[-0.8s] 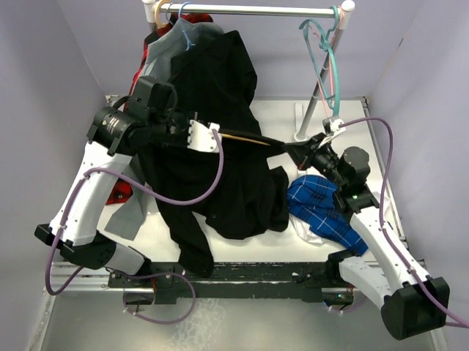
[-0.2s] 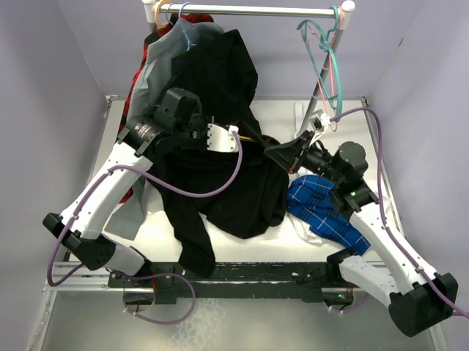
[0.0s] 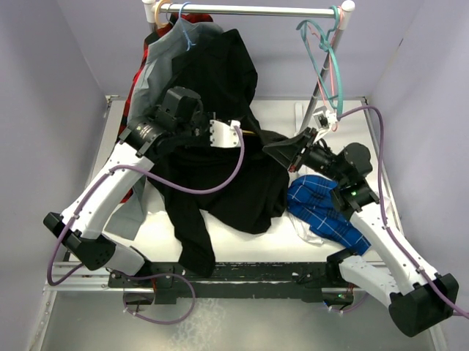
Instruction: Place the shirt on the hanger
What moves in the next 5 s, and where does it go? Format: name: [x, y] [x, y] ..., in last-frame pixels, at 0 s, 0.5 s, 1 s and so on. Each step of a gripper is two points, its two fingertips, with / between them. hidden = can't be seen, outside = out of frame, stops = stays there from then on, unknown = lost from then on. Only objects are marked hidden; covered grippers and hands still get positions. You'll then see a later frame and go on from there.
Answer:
black shirt: [218, 183] [224, 167] [224, 168] [222, 168] [223, 169] [224, 171] [225, 168] [221, 167] [213, 158] [213, 144] [214, 137]
wooden hanger: [236, 132] [238, 114] [234, 125] [231, 123] [229, 124] [227, 131] [224, 130] [219, 126] [213, 111] [210, 84] [209, 75]
robot's left gripper: [207, 127]/[207, 128] [212, 112]/[212, 113] [217, 119]/[217, 120] [203, 129]/[203, 131] [206, 122]/[206, 123] [201, 130]/[201, 131] [196, 126]/[196, 128] [194, 125]/[195, 127] [190, 109]/[191, 111] [190, 89]/[191, 91] [187, 77]/[188, 79]
robot's right gripper: [263, 148]/[263, 148] [265, 142]/[265, 142] [244, 163]/[244, 163] [263, 150]/[263, 150] [255, 167]/[270, 145] [290, 181]/[312, 152] [295, 196]/[314, 173] [283, 168]/[283, 168] [279, 178]/[279, 178] [279, 185]/[280, 185] [275, 198]/[286, 172]

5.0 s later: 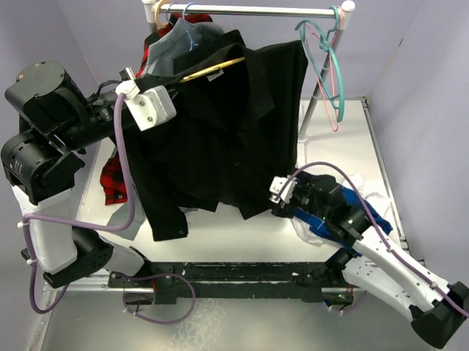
black shirt: [214, 135] [217, 167] [214, 177] [214, 181] [217, 183] [223, 184] [229, 162] [235, 141] [245, 135] [240, 133] [235, 129]
wooden hanger: [208, 72] [221, 117] [223, 132] [227, 140] [230, 146] [243, 147] [251, 108] [261, 69] [282, 45] [261, 39] [250, 41]
robot's left gripper: [186, 76]/[187, 78] [207, 118]/[208, 120] [209, 131]/[209, 133] [213, 138]/[213, 140] [217, 143]/[217, 144] [224, 135]/[222, 153] [184, 55]/[201, 102] outside/[137, 17] outside/[102, 6] [35, 1]/[101, 11] [34, 10]/[97, 18]
robot's right gripper: [274, 200]/[285, 174] [299, 140]/[329, 104] [272, 159]/[284, 124] [271, 172]/[277, 135] [261, 170]/[263, 143] [268, 160]/[268, 159] [279, 141]/[280, 141] [280, 102]/[281, 101] [292, 77]/[293, 77] [270, 72]/[271, 72] [256, 73]/[257, 73]

